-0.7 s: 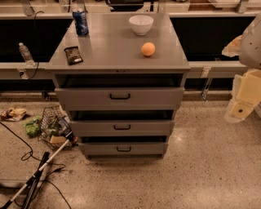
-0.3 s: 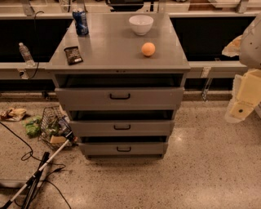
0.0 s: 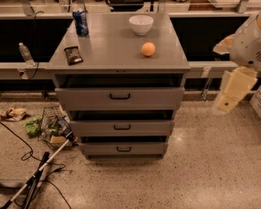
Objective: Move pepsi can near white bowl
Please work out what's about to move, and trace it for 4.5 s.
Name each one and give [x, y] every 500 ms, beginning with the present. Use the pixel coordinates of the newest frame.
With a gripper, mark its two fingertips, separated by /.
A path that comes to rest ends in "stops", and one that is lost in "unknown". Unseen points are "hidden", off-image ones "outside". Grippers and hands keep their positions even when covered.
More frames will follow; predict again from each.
robot gripper with yellow fingers: [217, 112]/[215, 49] [183, 83]/[192, 35] [160, 68]/[174, 29] [141, 60]/[157, 28] [123, 51]/[139, 26] [108, 47]/[129, 26] [95, 46]/[119, 25] [83, 44]/[108, 24] [77, 40]/[103, 22] [77, 34]/[105, 18]

